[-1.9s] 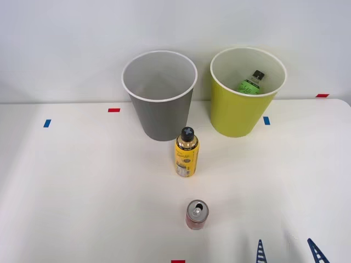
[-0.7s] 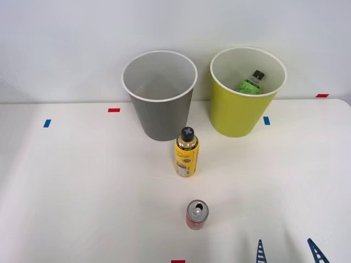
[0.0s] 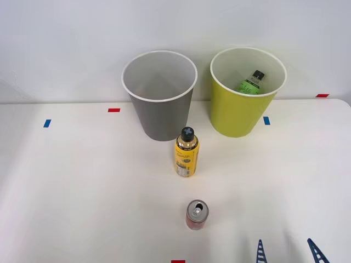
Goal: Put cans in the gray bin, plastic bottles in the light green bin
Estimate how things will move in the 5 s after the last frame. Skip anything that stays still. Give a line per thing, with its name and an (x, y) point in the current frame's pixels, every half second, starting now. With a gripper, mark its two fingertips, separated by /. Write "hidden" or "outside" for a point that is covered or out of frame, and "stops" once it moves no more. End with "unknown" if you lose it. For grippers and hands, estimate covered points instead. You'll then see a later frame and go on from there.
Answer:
robot's right gripper: (263, 243)/(308, 242) (263, 243)/(308, 242) (263, 243)/(308, 242) (256, 249)/(300, 245) (234, 258)/(272, 240) (218, 258)/(254, 234) (216, 255)/(250, 230) (202, 251)/(234, 225) (182, 231)/(213, 208) (176, 220)/(206, 198) (181, 212)/(201, 198)

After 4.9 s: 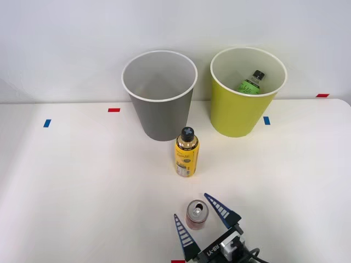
red soda can: (197, 215) (201, 211) (211, 205) (218, 191) (211, 142) (195, 88) (173, 47) (162, 34) (167, 75) hidden hidden
robot's right gripper: (177, 215)/(204, 196) (192, 204)/(196, 202) (204, 202)/(205, 201) (213, 178)/(214, 178) (205, 128)/(206, 128) (190, 62)/(191, 62) (166, 24)/(167, 24) (156, 16)/(157, 16) (146, 28)/(169, 22) (148, 29)/(182, 19) (185, 54)/(220, 44)

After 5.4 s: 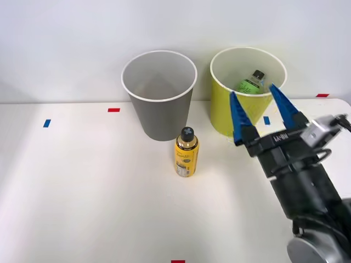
robot's right gripper: (229, 91)/(264, 84) (267, 142)/(306, 137) (281, 179)/(321, 181) (281, 201)/(321, 203) (280, 212)/(321, 215) (276, 225)/(311, 229) (268, 242)/(307, 244) (258, 256)/(297, 258) stops

